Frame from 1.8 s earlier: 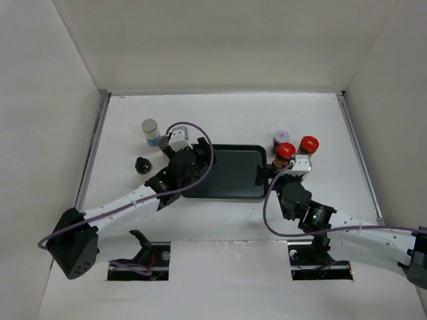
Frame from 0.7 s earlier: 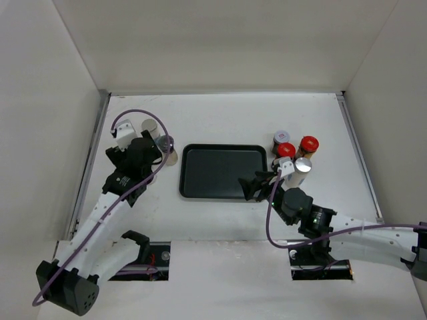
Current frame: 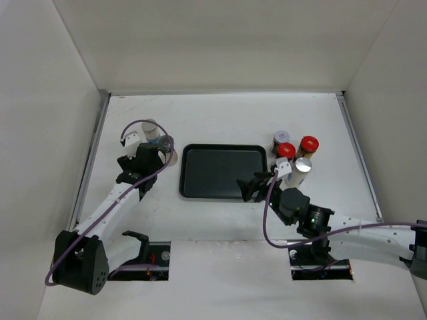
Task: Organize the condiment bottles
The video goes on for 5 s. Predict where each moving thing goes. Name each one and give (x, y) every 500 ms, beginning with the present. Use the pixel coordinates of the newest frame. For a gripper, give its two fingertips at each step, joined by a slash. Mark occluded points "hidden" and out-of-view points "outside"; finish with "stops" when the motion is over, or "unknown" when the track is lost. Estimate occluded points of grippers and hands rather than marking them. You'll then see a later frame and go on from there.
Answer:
robot's left gripper: (136, 170)/(152, 161) (137, 170)/(151, 163) (180, 161)/(195, 158) (204, 148)/(217, 147) (202, 144)/(216, 143) (186, 143)/(200, 141) (183, 143)/(203, 141) (167, 132)/(190, 126) (157, 145)/(178, 139) (159, 148)/(174, 143) (159, 156)/(175, 153)
robot's right gripper: (237, 179)/(254, 173) (237, 179)/(254, 172) (247, 168)/(263, 164) (251, 166)/(267, 163) stops

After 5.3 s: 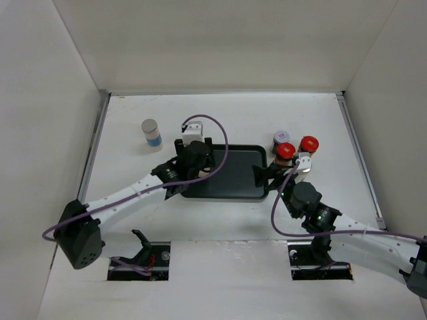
grinder with clear grey cap: (203, 165) (214, 155) (215, 149) stops
tall shaker with blue band: (151, 135) (151, 135) (151, 135) (151, 135) (151, 135) hidden (155, 132) (182, 128) (230, 129) (237, 148) (235, 147)
robot's left gripper: (193, 153)/(209, 153) (211, 144)/(226, 144) (208, 141)/(223, 141) (207, 137)/(226, 137) (162, 122)/(184, 114) (140, 132)/(159, 123) (141, 129)/(154, 123) (163, 103)/(179, 97) (229, 118)/(245, 119) (231, 131)/(245, 133) (230, 134)/(244, 137)
robot's right gripper: (254, 165)/(271, 163) (255, 164)/(272, 163) (255, 164)/(272, 163) (256, 164)/(273, 162) (256, 163)/(273, 162) (255, 164)/(272, 163) (254, 165)/(272, 163) (258, 164)/(275, 163) (273, 158)/(290, 161) stops

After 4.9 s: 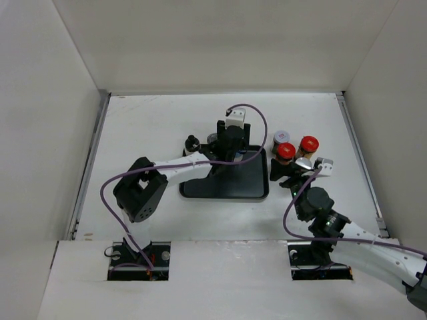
red-lidded sauce jar: (284, 157) (284, 157) (284, 157) (284, 157) (284, 157) (284, 157) (282, 154) (273, 145) (256, 145) stops
robot's left gripper: (230, 133)/(244, 136) (227, 132)/(248, 135) (235, 111)/(250, 112) (183, 158)/(190, 157) (170, 164)/(185, 161) (169, 164)/(185, 160) (167, 164)/(184, 160) (165, 165)/(185, 159) stops
robot's right gripper: (272, 159)/(289, 162) (275, 159)/(291, 162) (280, 153)/(282, 154) (280, 142)/(301, 145) (276, 145)/(299, 146) (275, 149)/(298, 150) (276, 150)/(294, 150) (265, 133)/(283, 132) (250, 139)/(267, 137) (248, 140)/(265, 138) (269, 127)/(279, 128)

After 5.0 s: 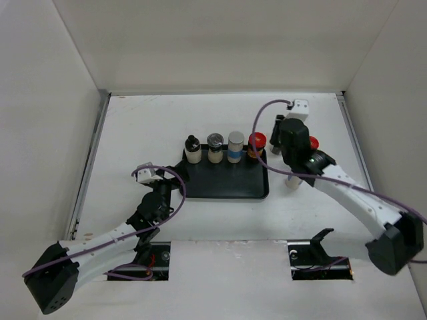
white shaker with silver lid: (298, 173) (298, 173) (297, 172) (281, 167) (218, 161) (194, 173) (192, 177) stops
robot's left gripper: (164, 166)/(182, 160) (168, 166)/(182, 162) (168, 167)/(183, 163) (153, 166)/(172, 156) (146, 170)/(164, 157) (142, 169)/(158, 155) (141, 167)/(156, 153) stops
robot's right gripper: (275, 128)/(281, 129) (293, 163)/(317, 170) (293, 161)/(310, 166) (280, 151)/(297, 153) (206, 151)/(222, 147) (184, 167)/(198, 160) (178, 170)/(198, 161) (260, 133)/(275, 135) (307, 136)/(329, 146) (296, 142)/(317, 150) (302, 146)/(318, 153)

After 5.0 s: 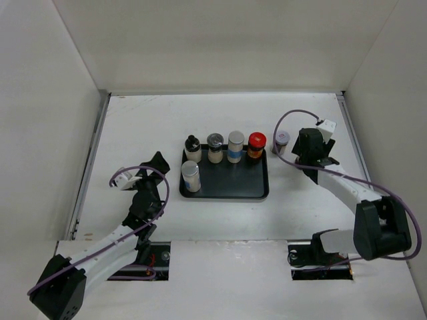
red-lidded sauce jar: hidden (266, 161) (221, 171) (216, 173) stops
small jar with pale lid: (280, 142) hidden (280, 142) (280, 142) (280, 142) (280, 142) (283, 144) (277, 154) (259, 169) (244, 177) (241, 179)
robot's left gripper: (143, 165)/(157, 151) (142, 164)/(156, 150) (143, 165)/(157, 151) (143, 165)/(158, 151) (143, 165)/(158, 151) (144, 165)/(159, 151) (145, 165)/(160, 151) (144, 164)/(159, 151) (148, 168)/(165, 156) (147, 169)/(166, 156) (149, 162)/(170, 150)
robot's right gripper: (302, 146)/(318, 152) (261, 152)/(280, 153) (211, 166)/(228, 161) (203, 166)/(224, 161) (257, 135)/(271, 137) (276, 135)/(296, 141) (276, 135)/(291, 139) (280, 142)/(296, 146) (242, 174)/(257, 172) (229, 169)/(250, 166) (269, 148)/(291, 153)

